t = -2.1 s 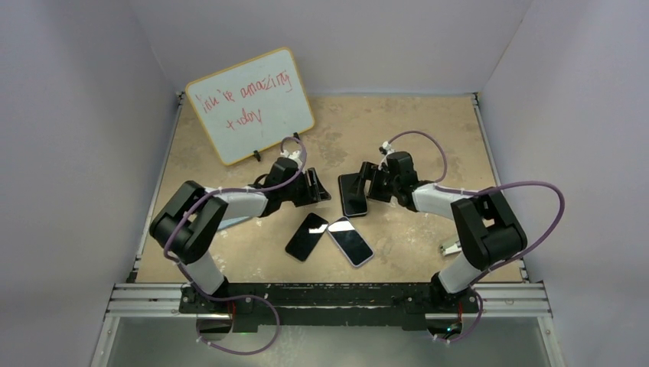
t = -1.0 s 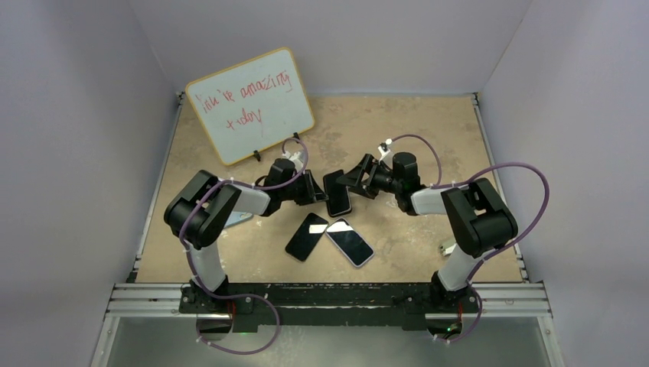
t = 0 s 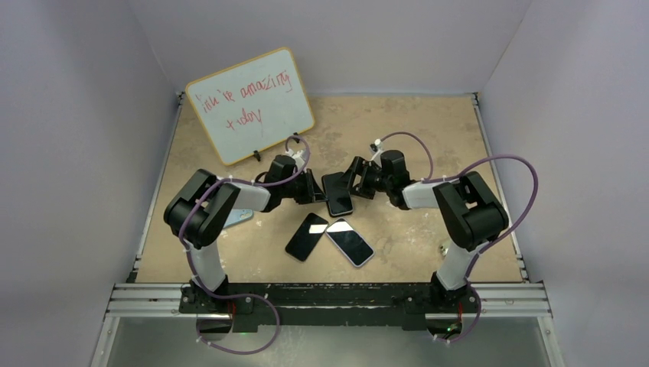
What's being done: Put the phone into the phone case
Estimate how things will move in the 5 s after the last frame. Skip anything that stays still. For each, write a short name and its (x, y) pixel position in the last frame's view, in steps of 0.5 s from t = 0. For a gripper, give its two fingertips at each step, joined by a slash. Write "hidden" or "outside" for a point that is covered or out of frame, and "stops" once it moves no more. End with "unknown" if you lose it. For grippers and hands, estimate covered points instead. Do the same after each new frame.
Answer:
phone in black case: (338, 194) (334, 192) (331, 192) (331, 192) (331, 190) (332, 186) (325, 192) (322, 194) (322, 198) stops
robot's left gripper: (326, 198)/(328, 198) (323, 200)/(325, 199) (320, 200)/(323, 199) (320, 200)/(324, 199) (313, 201)/(325, 198) (304, 183)/(316, 182) (313, 192)/(317, 189) (318, 191)/(318, 190) (317, 195)/(317, 195) stops
robot's right gripper: (333, 185)/(347, 191) (327, 181)/(337, 188) (330, 189)/(334, 192) (332, 190)/(337, 192) (337, 191)/(337, 191) (339, 184)/(339, 184) (331, 192)/(331, 192) (328, 194)/(329, 194) (334, 215)/(338, 211) stops

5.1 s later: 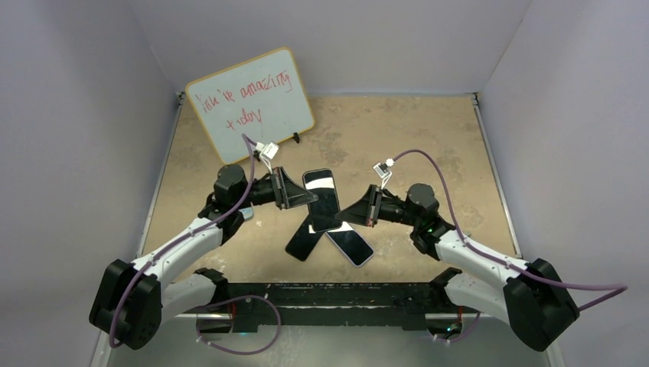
phone in black case: (322, 201) (321, 210) (320, 223) (320, 223) (318, 218) (320, 222) (325, 223) (329, 211) (332, 200) (332, 203) (334, 207)
robot's left gripper: (316, 196)/(317, 196) (315, 205)/(316, 206) (315, 218)/(315, 219) (316, 218)/(316, 219) (312, 213)/(314, 213) (316, 216)/(317, 217) (321, 218)/(321, 218) (326, 208)/(327, 208) (326, 195)/(327, 195) (322, 198)/(326, 198) (321, 189)/(327, 190)
robot's right gripper: (336, 214)/(336, 214) (340, 209)/(345, 204) (328, 199)/(334, 194) (325, 195)/(327, 193) (330, 191)/(330, 191) (331, 202)/(340, 196) (331, 204)/(332, 204) (336, 206)/(345, 202) (337, 217)/(341, 212) (338, 215)/(339, 215) (341, 222)/(341, 222)

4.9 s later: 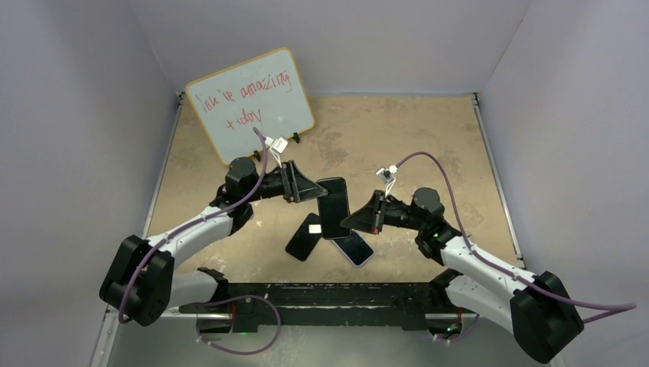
phone in black case: (334, 208) (335, 205) (348, 177) (352, 182) stops
light blue phone case: (228, 216) (228, 216) (228, 216) (228, 216) (228, 216) (228, 216) (228, 216) (235, 214) (255, 210) (277, 205) (279, 205)
robot's left gripper: (321, 190)/(327, 191) (325, 184)/(327, 184) (290, 189)/(312, 192) (271, 196)/(298, 201) (258, 203)/(286, 204) (230, 206)/(257, 201) (242, 206)/(257, 201) (252, 204)/(257, 202) (287, 202)/(288, 201) (295, 191)/(302, 187) (277, 199)/(298, 194)
robot's right gripper: (341, 221)/(341, 221) (340, 220)/(341, 219) (353, 187)/(354, 187) (358, 191)/(358, 191) (357, 184)/(374, 188) (362, 180)/(381, 183) (362, 189)/(380, 191) (363, 194)/(379, 195) (365, 196)/(381, 197) (364, 199)/(382, 199) (345, 219)/(362, 219)

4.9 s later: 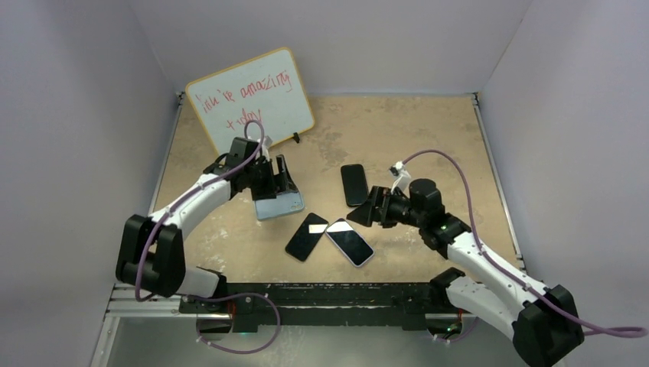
black phone: (306, 236) (306, 236) (306, 236) (306, 236) (306, 241) (323, 235) (332, 220) (332, 205) (334, 204) (341, 206) (344, 201)
robot's left gripper: (277, 196)/(297, 190) (290, 225)/(312, 226) (295, 229)/(321, 238) (297, 233)/(317, 243) (297, 239)/(317, 245) (316, 239)/(335, 237) (325, 224)/(341, 217) (328, 211)/(341, 201) (324, 211)/(340, 200) (299, 212)/(315, 201) (263, 210)/(272, 196)
robot's right gripper: (348, 215)/(365, 215) (335, 239)/(353, 239) (341, 233)/(358, 233) (346, 233)/(364, 233) (344, 233)/(359, 233) (341, 235)/(349, 235) (342, 221)/(351, 220) (336, 217)/(343, 215) (340, 215)/(340, 215) (347, 218)/(348, 218) (350, 214)/(351, 214)

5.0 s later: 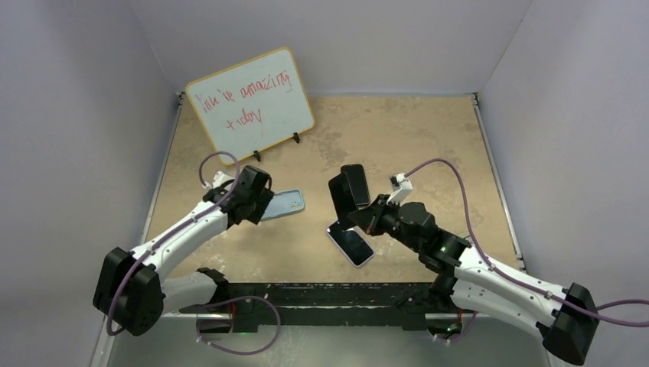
black phone: (344, 201) (345, 202) (346, 204) (345, 204) (340, 210) (331, 211) (324, 217) (309, 222) (303, 224) stops
light blue phone case: (279, 205) (279, 205) (279, 205) (283, 220) (303, 224) stops
robot's left gripper: (262, 211)/(269, 197) (256, 225)/(263, 211) (262, 222)/(267, 213) (261, 218)/(262, 217) (285, 212)/(289, 211) (270, 197)/(292, 190) (281, 209)/(299, 205) (281, 219)/(295, 213) (284, 226)/(294, 221) (286, 228)/(293, 225) (287, 229)/(293, 227)
robot's right gripper: (350, 214)/(351, 214) (352, 214)/(352, 214) (352, 216)/(353, 216) (351, 217)/(352, 217) (346, 223)/(346, 223) (338, 222)/(338, 222) (332, 227)/(332, 227) (315, 233)/(315, 233) (307, 231)/(308, 231) (300, 235)/(306, 237) (305, 238)/(308, 239)

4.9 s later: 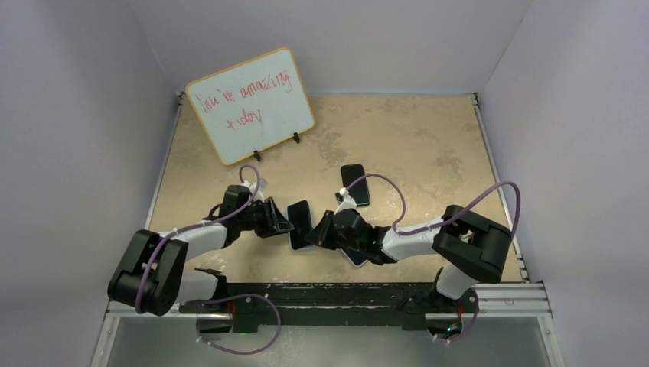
robot's right gripper: (305, 237)/(308, 238) (304, 239)/(306, 240) (305, 241)/(318, 242) (314, 233)/(318, 233) (312, 236)/(312, 236) (304, 230)/(317, 229) (299, 224)/(317, 224) (292, 218)/(307, 221) (290, 217)/(302, 222) (297, 219)/(299, 220) (296, 219)/(300, 220)

